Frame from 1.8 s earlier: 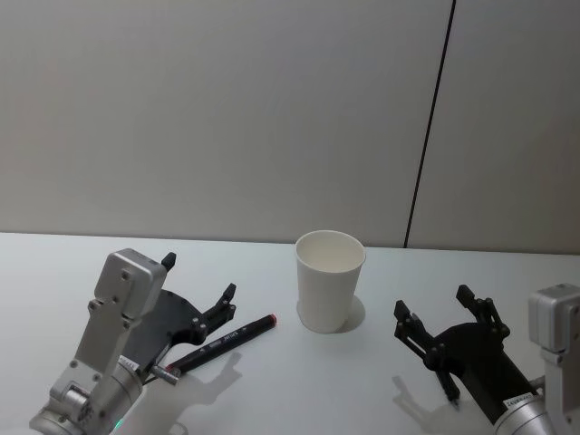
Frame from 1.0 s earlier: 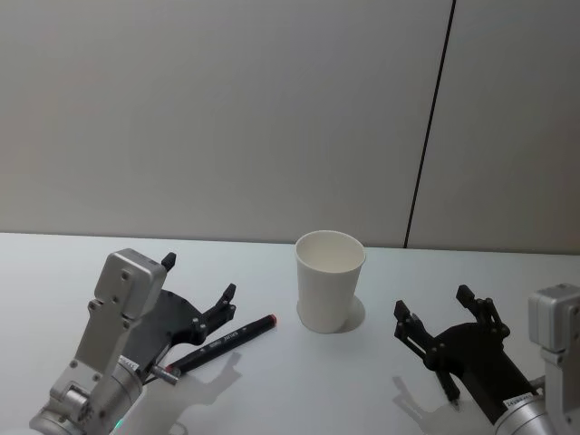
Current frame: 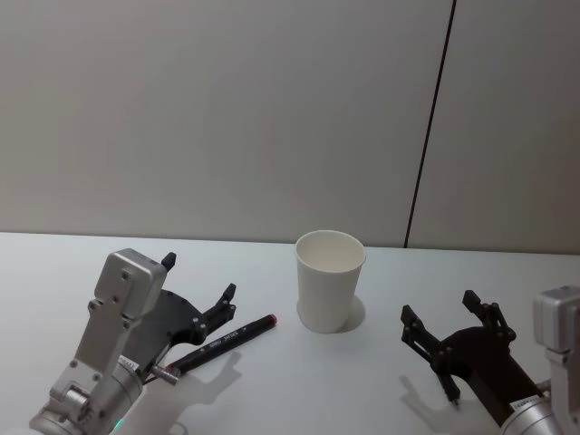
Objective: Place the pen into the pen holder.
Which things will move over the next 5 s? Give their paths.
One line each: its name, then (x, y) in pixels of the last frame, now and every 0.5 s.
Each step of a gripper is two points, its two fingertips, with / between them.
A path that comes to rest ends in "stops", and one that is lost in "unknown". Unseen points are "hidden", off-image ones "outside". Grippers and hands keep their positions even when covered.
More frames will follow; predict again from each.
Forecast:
right gripper: (406, 307)/(469, 293) (418, 321)/(480, 307) (425, 332)/(490, 323) (422, 341)/(488, 329) (414, 342)/(478, 332) (405, 343)/(468, 336) (398, 343)/(459, 338) (396, 343)/(457, 338) (398, 341)/(450, 338) (403, 341)/(445, 338) (409, 340)/(444, 339)

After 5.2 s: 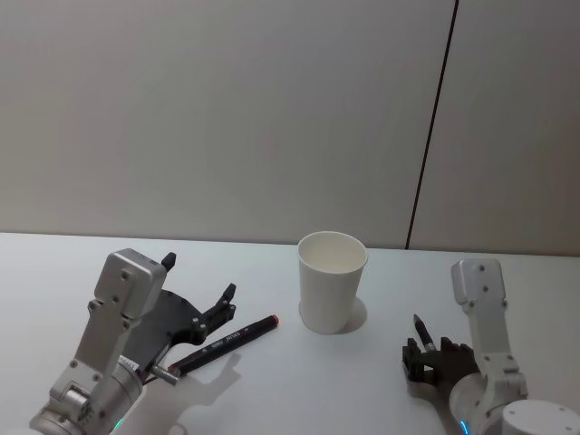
black pen with silver tip: (436, 361) (436, 361) (436, 361) (436, 361) (435, 356) (438, 330) (440, 304) (444, 274) (440, 211) (410, 169) (374, 170)
right gripper: (411, 340)/(444, 339) (416, 340)/(444, 339) (419, 340)/(442, 340) (423, 341)/(440, 340) (426, 336)/(439, 335) (429, 311)/(443, 309) (432, 286)/(446, 284) (435, 254)/(449, 252) (432, 195)/(448, 191) (402, 154)/(418, 149) (366, 156)/(381, 150)

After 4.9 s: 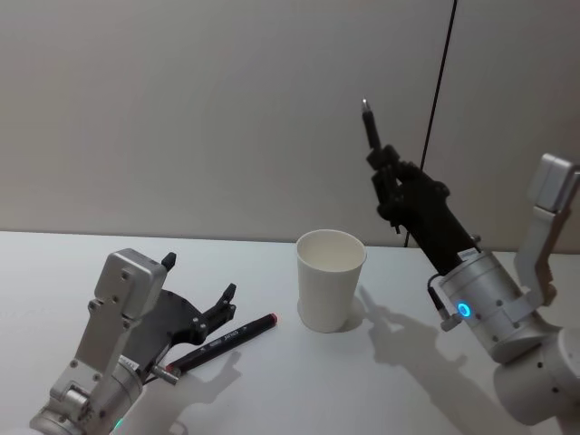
black pen with silver tip: (382, 167) (346, 181) (329, 195) (325, 199) (323, 226) (319, 267) stops
right gripper: (373, 153)/(389, 147) (338, 168)/(352, 162) (322, 180)/(335, 176) (318, 185)/(331, 180) (311, 189)/(331, 183) (301, 190)/(337, 181) (304, 185)/(353, 174) (348, 163)/(398, 160) (372, 165)/(423, 166) (389, 186)/(441, 186) (393, 243)/(450, 236)

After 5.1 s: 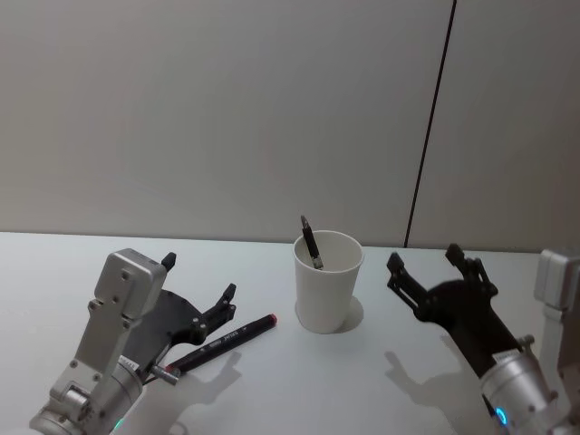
left gripper: (172, 255)/(233, 286) (172, 255)/(233, 286) (173, 255)/(234, 286) (179, 266)/(234, 301) (182, 280)/(232, 319) (181, 301)/(224, 340) (182, 317)/(219, 355) (181, 327)/(215, 366) (182, 333)/(214, 370) (184, 334)/(215, 371) (187, 337)/(212, 368)
right gripper: (394, 255)/(452, 247) (399, 300)/(461, 285) stops

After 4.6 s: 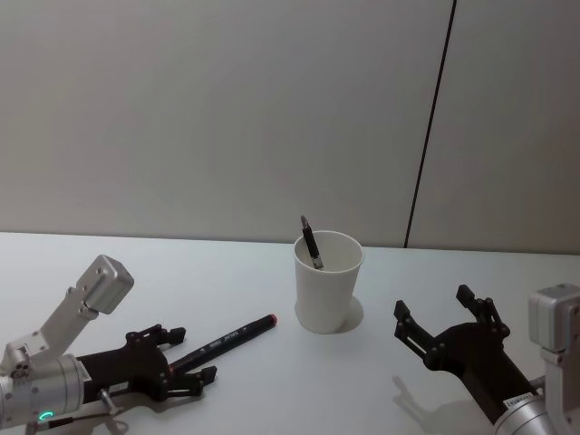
black marker with red ends: (222, 345) (222, 345) (222, 345) (222, 344) (221, 341) (214, 312) (212, 270) (246, 239) (296, 239) (330, 252) (348, 258)
left gripper: (184, 334)/(215, 372) (187, 338)/(212, 367) (191, 342)/(209, 363) (193, 344)/(206, 359) (195, 343)/(203, 354) (187, 318)/(196, 330) (184, 280)/(196, 294) (214, 252)/(227, 268) (260, 253)/(273, 270) (293, 266)/(304, 283) (311, 271)/(321, 288)

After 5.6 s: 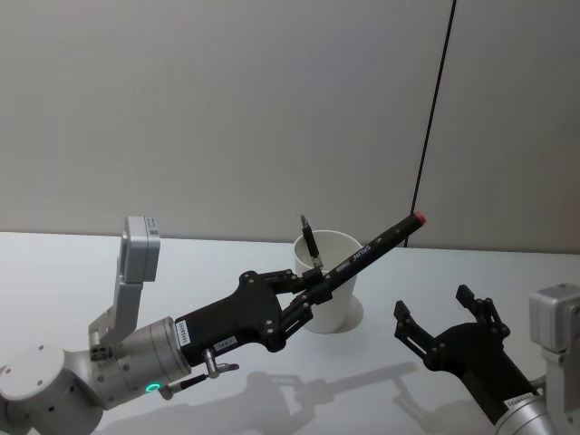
right gripper: (400, 303)/(462, 287) (405, 305)/(462, 292) (413, 304)/(461, 298) (419, 294)/(453, 298) (422, 274)/(444, 288) (423, 254)/(440, 271) (419, 238)/(432, 255) (407, 229)/(420, 244) (397, 222)/(409, 235) (394, 221)/(404, 232) (391, 220)/(400, 228)

